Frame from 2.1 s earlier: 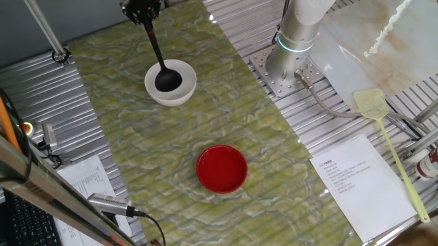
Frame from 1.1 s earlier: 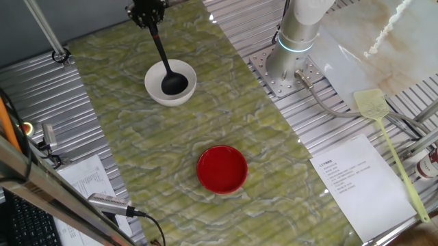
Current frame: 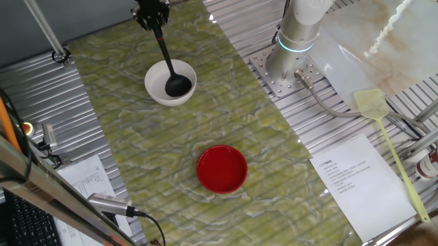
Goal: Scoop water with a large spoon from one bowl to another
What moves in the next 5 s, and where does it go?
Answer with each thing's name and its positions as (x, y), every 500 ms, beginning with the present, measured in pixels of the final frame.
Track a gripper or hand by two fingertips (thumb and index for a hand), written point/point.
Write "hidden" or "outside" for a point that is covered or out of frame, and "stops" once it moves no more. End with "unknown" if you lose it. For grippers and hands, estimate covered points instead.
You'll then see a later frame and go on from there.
white bottle with red label: (427, 165) (428, 167) (428, 167) hidden hidden hidden hidden hidden (420, 191) (425, 170) (425, 165)
human hand: outside outside (424, 169)/(435, 165) outside outside outside outside outside (420, 206)/(433, 193) (422, 177)/(435, 172) outside

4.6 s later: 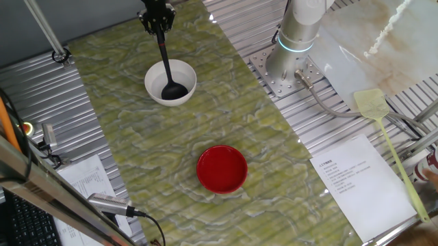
human hand: (423, 172)/(435, 168) outside outside outside outside outside (415, 236)/(417, 228) (338, 223)/(330, 213) (312, 216)/(302, 202) (307, 213)/(297, 197) (307, 213)/(297, 197)
gripper: (163, 42)/(158, 43) (163, 42)/(158, 43) (163, 42)/(158, 44) (163, 43)/(158, 44) (164, 43)/(157, 44) (166, 42)/(155, 44) (165, 43)/(155, 45) (163, 43)/(152, 45) (159, 42)/(147, 45) (155, 41)/(149, 41) (149, 39)/(149, 39)

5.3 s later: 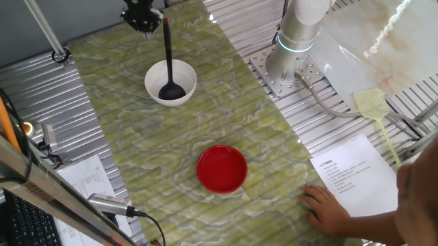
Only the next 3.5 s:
gripper: (148, 39)/(148, 39) (145, 45)/(145, 45) (147, 54)/(147, 54) (146, 54)/(146, 54) (147, 54)/(147, 54) (159, 66)/(159, 66) (166, 67)/(166, 67) (165, 67)/(165, 67)

